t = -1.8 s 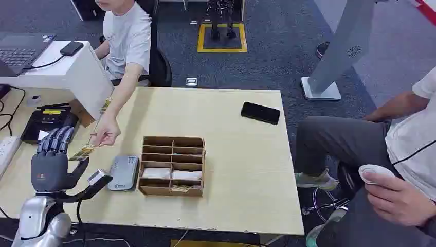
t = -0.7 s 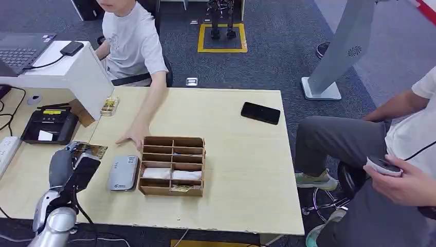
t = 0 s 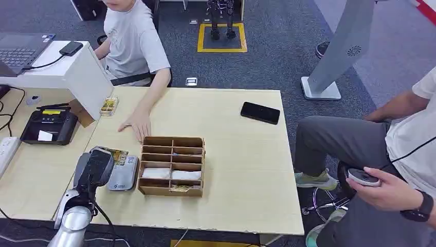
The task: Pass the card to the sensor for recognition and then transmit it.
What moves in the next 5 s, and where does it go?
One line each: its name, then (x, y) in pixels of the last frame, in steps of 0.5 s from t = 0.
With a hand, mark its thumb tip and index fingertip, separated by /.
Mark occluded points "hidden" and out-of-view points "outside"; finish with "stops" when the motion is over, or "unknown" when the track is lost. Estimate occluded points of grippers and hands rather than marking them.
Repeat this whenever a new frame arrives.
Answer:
yellow picture card: (112, 156) (115, 161) (117, 166) (119, 171) (114, 172) (112, 172) (109, 167) (105, 155) (50, 100) (49, 102) (98, 100)
yellow picture card: (110, 105) (110, 105) (111, 101) (151, 141) (151, 178) (151, 183) stops
yellow picture card: hidden hidden (110, 105) (110, 105) (110, 105) (110, 105) (110, 105) (110, 105) (113, 105) (125, 105) (127, 104)
white handheld controller: (364, 177) (361, 183) (356, 189) (347, 198) (347, 203) (348, 200) (369, 190) (417, 169) (374, 157) (362, 155) (394, 146)
gray robot hand: (102, 157)/(97, 148) (106, 162)/(101, 154) (109, 166)/(104, 159) (111, 170)/(106, 162) (109, 173)/(106, 166) (107, 173)/(104, 166) (105, 168)/(100, 162) (103, 156)/(94, 151) (44, 103)/(36, 97) (46, 100)/(32, 96) (55, 112)/(30, 88)
human hand on the left: (119, 130)/(140, 141) (115, 113)/(124, 120) (114, 93)/(114, 98) (150, 134)/(156, 136) (148, 175)/(151, 181) (146, 175)/(148, 185) (135, 154)/(136, 164) (111, 101)/(110, 106) (111, 96)/(108, 102) (74, 98)/(76, 104) (105, 90)/(109, 96)
human hand on the right: (364, 169)/(347, 180) (361, 175)/(344, 186) (356, 180)/(340, 192) (347, 191)/(334, 203) (345, 196)/(332, 208) (347, 193)/(334, 205) (369, 181)/(351, 193) (420, 156)/(391, 171) (369, 145)/(355, 157) (363, 144)/(346, 154) (400, 141)/(378, 143)

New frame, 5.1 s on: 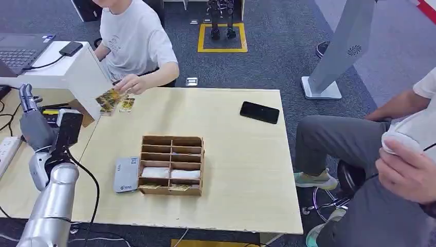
yellow picture card: (110, 99) (154, 143) (158, 150) (159, 151) (159, 151) (159, 151) (159, 151) (159, 151) (157, 155) stops
yellow picture card: (127, 104) (127, 104) (127, 104) (127, 104) (114, 106) (110, 105) (110, 105) (116, 96) (110, 104) (108, 107) (108, 107)
white handheld controller: (402, 144) hidden hidden (403, 154) (399, 155) (394, 157) (392, 158) (393, 161) (394, 160) (395, 160) hidden
gray robot hand: (57, 115)/(29, 85) (138, 152)/(123, 111) (163, 189)/(163, 151) (159, 202)/(166, 169) (152, 200)/(160, 169) (150, 200)/(158, 168) (149, 198)/(157, 166) (146, 189)/(149, 183) (145, 188)/(148, 182) (146, 195)/(151, 166) (148, 198)/(153, 163)
human hand on the left: (115, 88)/(119, 93) (140, 134)/(147, 140) (146, 118)/(151, 126) (134, 103)/(131, 111) (114, 108)/(114, 115) (114, 113)/(115, 121) (115, 106)/(116, 115) (113, 88)/(114, 102) (111, 93)/(108, 104) (107, 99)/(102, 110) (101, 104)/(100, 115)
far-left human hand: outside outside outside outside outside outside (60, 25)/(55, 36) (57, 27)/(55, 37) (63, 27)/(59, 36) (63, 34)/(61, 39) (59, 38)/(61, 42)
human hand on the right: (409, 141)/(386, 140) (424, 117)/(422, 130) (408, 137)/(408, 150) (405, 150)/(392, 147) (399, 153)/(383, 151) (395, 156)/(377, 154) (395, 158)/(377, 158) (396, 160)/(379, 160) (395, 160)/(378, 157) (396, 159)/(378, 156) (395, 149)/(393, 159)

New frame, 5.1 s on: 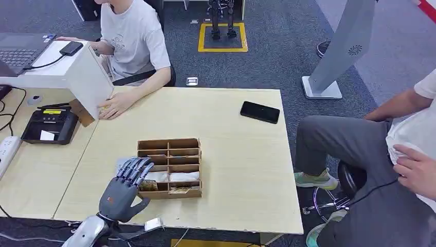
yellow picture card: (157, 156) (157, 156) (157, 156) (157, 156) (157, 156) (156, 157) (153, 162) (150, 165) (142, 144) (137, 130) (137, 130)
yellow picture card: (148, 186) (148, 186) hidden hidden hidden hidden hidden hidden (123, 160) stops
yellow picture card: (179, 190) (179, 190) (179, 190) (179, 190) (179, 190) (179, 191) (178, 193) (177, 194) (151, 167) (132, 149) (83, 96)
wooden compartment organizer: (169, 169) (169, 169) (169, 169) (169, 169) (169, 169) (168, 170) (166, 175) (164, 178) (154, 161) (147, 150) (147, 150)
gray card reader: (127, 174) (127, 174) (127, 174) (127, 174) (127, 174) (127, 174) (126, 175) (126, 175) (110, 173) (99, 171) (99, 171)
gray robot hand: (149, 199)/(153, 164) (159, 209)/(166, 174) (169, 215)/(178, 179) (176, 206)/(184, 170) (178, 204)/(184, 168) (179, 205)/(184, 171) (181, 198)/(180, 182) (178, 195)/(177, 186) (148, 168)/(149, 160) (128, 150)/(129, 141) (76, 95)/(74, 83)
human hand on the left: (99, 105)/(100, 116) (98, 107)/(101, 116) (98, 108)/(101, 117) (98, 107)/(100, 116) (98, 107)/(100, 116) (98, 106)/(99, 115) (98, 106)/(98, 115) (97, 107)/(99, 115) (99, 105)/(100, 116) (123, 100)/(125, 107) (123, 91)/(131, 101)
human hand on the right: (394, 146)/(397, 160) (402, 137)/(403, 151) (392, 134)/(394, 147) (383, 135)/(386, 148) (384, 138)/(385, 149) (384, 142)/(385, 152) (386, 141)/(387, 151) outside outside outside (429, 106)/(422, 129)

